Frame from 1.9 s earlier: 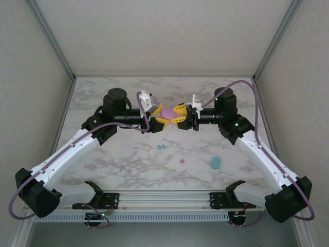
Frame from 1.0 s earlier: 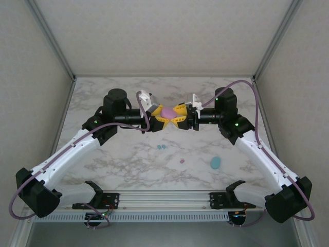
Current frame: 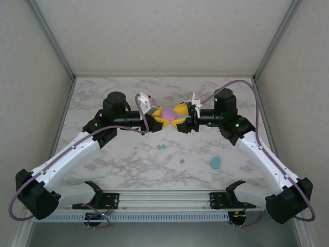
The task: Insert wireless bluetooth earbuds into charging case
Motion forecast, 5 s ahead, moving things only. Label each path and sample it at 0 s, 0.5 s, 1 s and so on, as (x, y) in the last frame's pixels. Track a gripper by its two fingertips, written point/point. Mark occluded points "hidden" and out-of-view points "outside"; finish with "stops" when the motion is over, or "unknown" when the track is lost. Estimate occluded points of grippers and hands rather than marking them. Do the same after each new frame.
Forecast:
purple charging case: (169, 115) (168, 114) (166, 111) (164, 108) (159, 103) (153, 101) (153, 103) stops
robot's left gripper: (167, 115)/(168, 122) (167, 114)/(168, 121) (167, 116)/(168, 123) (163, 111)/(165, 116) (158, 107)/(161, 112) (152, 105)/(156, 110) (152, 107)/(156, 112) stops
robot's right gripper: (171, 121)/(174, 110) (171, 120)/(174, 109) (171, 113)/(176, 101) (170, 100)/(177, 90) (199, 95)/(207, 97) (193, 114)/(201, 117) (190, 112)/(197, 117) (190, 109)/(195, 114) (190, 109)/(195, 113) (190, 110)/(195, 113) (191, 112)/(195, 113)

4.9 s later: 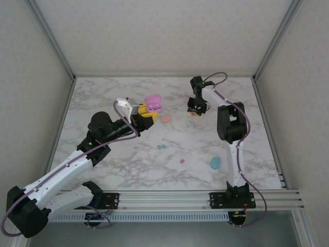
purple earbud: (193, 114) (193, 116) (191, 115) (186, 112) (180, 109) (176, 107) (172, 105) (167, 105) (161, 107) stops
robot's left gripper: (153, 108)/(156, 113) (153, 108)/(156, 113) (153, 107)/(156, 112) (153, 107)/(157, 112) (152, 107)/(156, 112) (143, 102)/(148, 106) (144, 102)/(149, 107) (151, 107)/(154, 112) (153, 107)/(156, 112) stops
robot's right gripper: (191, 111)/(195, 113) (192, 113)/(195, 113) (192, 115)/(196, 115) (192, 115)/(195, 115) (185, 114)/(187, 115) (171, 103)/(172, 105) (171, 100)/(172, 102) (164, 102)/(165, 103) (159, 103)/(160, 103) stops

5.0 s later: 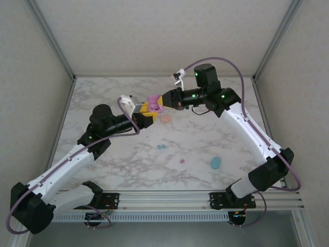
purple charging case: (155, 104) (155, 104) (153, 102) (151, 101) (150, 100) stops
purple earbud: (160, 107) (159, 107) (157, 105) (155, 104) (154, 103) stops
purple earbud: (182, 161) (182, 161) (182, 161) (182, 161) (182, 161) (180, 161) (172, 158) stops
robot's left gripper: (154, 108)/(157, 113) (154, 107)/(157, 113) (151, 105)/(155, 111) (149, 104)/(153, 109) (148, 103)/(152, 109) stops
robot's right gripper: (158, 102)/(160, 102) (158, 101)/(161, 102) (174, 101)/(179, 101) (189, 146)/(196, 149) (179, 159)/(186, 161) (178, 160)/(183, 162) (173, 152)/(179, 154) (167, 149)/(173, 150) (162, 151)/(168, 151) (165, 154)/(171, 153) (169, 157)/(175, 156)

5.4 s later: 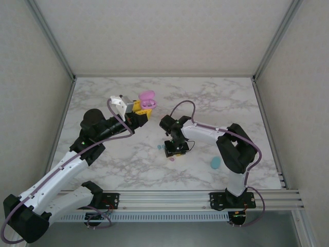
purple charging case: (148, 101) (148, 101) (148, 101) (148, 101) (148, 101) (148, 101) (151, 103) (156, 106) (159, 109) stops
purple earbud: (152, 103) (152, 103) (152, 103) (152, 103) (152, 103) (152, 103) (155, 106) (159, 109) (163, 112) stops
purple earbud: (172, 159) (172, 160) (172, 160) (172, 160) (173, 160) (173, 158) (171, 144) (169, 126) (165, 114) (160, 112) (159, 111)
robot's left gripper: (146, 104)/(150, 110) (146, 104)/(150, 110) (146, 104)/(150, 110) (146, 104)/(150, 110) (146, 105)/(151, 110) (146, 105)/(151, 110) (147, 104)/(151, 109) (152, 107)/(156, 112) (158, 112)/(161, 118) stops
robot's right gripper: (169, 155)/(176, 154) (166, 155)/(172, 153) (167, 158)/(174, 156) (169, 158)/(174, 157) (169, 158)/(174, 157) (171, 157)/(173, 156) (171, 133)/(173, 134) (168, 117)/(170, 118) (163, 109)/(165, 109) (159, 107)/(160, 107) (157, 105)/(159, 106)

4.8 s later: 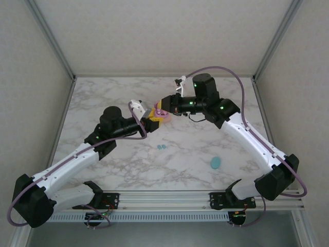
robot's right gripper: (158, 105)/(159, 105) (157, 106)/(158, 107) (156, 106)/(158, 107) (156, 106)/(159, 107) (156, 106)/(159, 107) (157, 106)/(159, 106) (157, 107)/(159, 108) (157, 106)/(161, 107) (158, 105)/(163, 107) (175, 93)/(182, 95) (159, 93)/(167, 96)

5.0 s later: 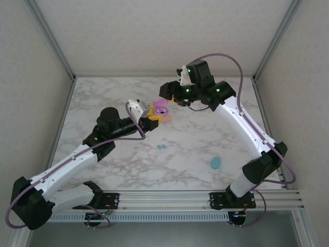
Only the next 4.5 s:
purple charging case: (161, 108) (161, 109) (162, 105) (162, 104) (174, 103) (181, 123) (180, 127) stops
robot's left gripper: (159, 111)/(162, 116) (160, 109)/(163, 114) (161, 104)/(165, 110) (161, 104)/(165, 110) (158, 103)/(166, 114) (137, 97)/(153, 108) (130, 99)/(148, 107) (131, 100)/(149, 108) (134, 100)/(152, 108) (138, 100)/(156, 108)
robot's right gripper: (159, 93)/(167, 96) (165, 102)/(171, 108) (162, 101)/(164, 106) (162, 102)/(164, 105) (172, 100)/(174, 103) (183, 121)/(186, 124) (175, 121)/(178, 124) (178, 122)/(185, 127) (209, 129)/(222, 138) (211, 155)/(223, 163)

